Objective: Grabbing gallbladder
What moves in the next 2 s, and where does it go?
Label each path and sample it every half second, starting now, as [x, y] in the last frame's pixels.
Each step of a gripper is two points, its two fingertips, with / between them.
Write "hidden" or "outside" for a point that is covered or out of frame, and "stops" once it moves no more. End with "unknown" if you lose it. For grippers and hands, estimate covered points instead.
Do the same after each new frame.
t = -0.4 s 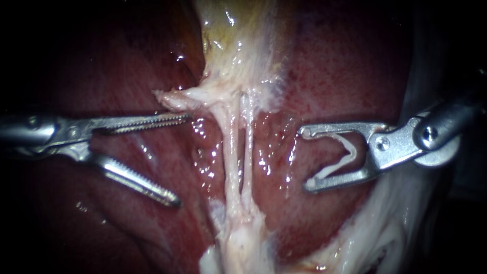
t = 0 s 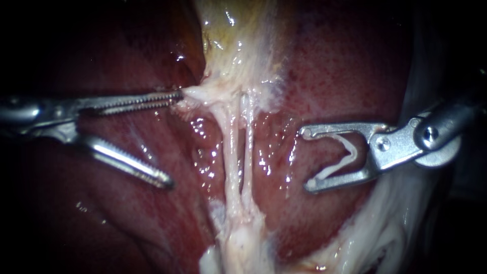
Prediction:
yellow-green gallbladder: [237, 52] [237, 52] [237, 52] [229, 49] [223, 47]
left gripper: [183, 94]/[172, 185] [199, 71]/[189, 138] [197, 97]/[200, 104] [175, 82]/[178, 89] [157, 71]/[161, 78]

